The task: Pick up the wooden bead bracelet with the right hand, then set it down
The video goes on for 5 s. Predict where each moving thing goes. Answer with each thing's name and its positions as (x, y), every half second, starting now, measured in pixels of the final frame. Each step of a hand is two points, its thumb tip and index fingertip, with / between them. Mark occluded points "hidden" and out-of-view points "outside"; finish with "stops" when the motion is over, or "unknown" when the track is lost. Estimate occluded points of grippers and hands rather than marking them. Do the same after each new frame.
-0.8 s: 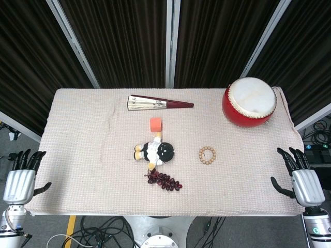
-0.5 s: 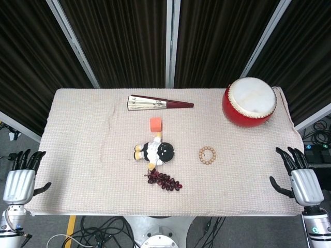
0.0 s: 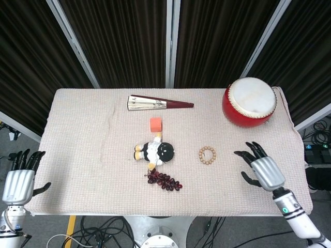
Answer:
wooden bead bracelet: (207, 155) (207, 155) (207, 155) (208, 156) (198, 159) (205, 159) (204, 157) (204, 156) (211, 155) (215, 154) (215, 154)
right robot hand: (242, 172)/(234, 152) (215, 162)/(207, 150) (212, 162)/(205, 154) (211, 162)/(206, 154) (206, 161)/(204, 157) (204, 162)/(202, 158) (199, 162)/(199, 157) (200, 163)/(200, 156) (210, 165)/(207, 156) (214, 164)/(211, 156) (215, 163)/(212, 155)

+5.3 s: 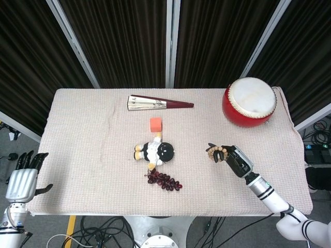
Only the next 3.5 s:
wooden bead bracelet: (218, 154) (219, 152) (215, 151) (216, 151) (215, 149) (218, 145) (215, 150) (210, 154)
right robot hand: (216, 162)/(214, 154) (217, 161)/(215, 153) (219, 161)/(217, 153) (219, 162)/(215, 151) (215, 159)/(211, 147) (218, 154)/(214, 147) (222, 155)/(220, 148) (240, 158)/(240, 137)

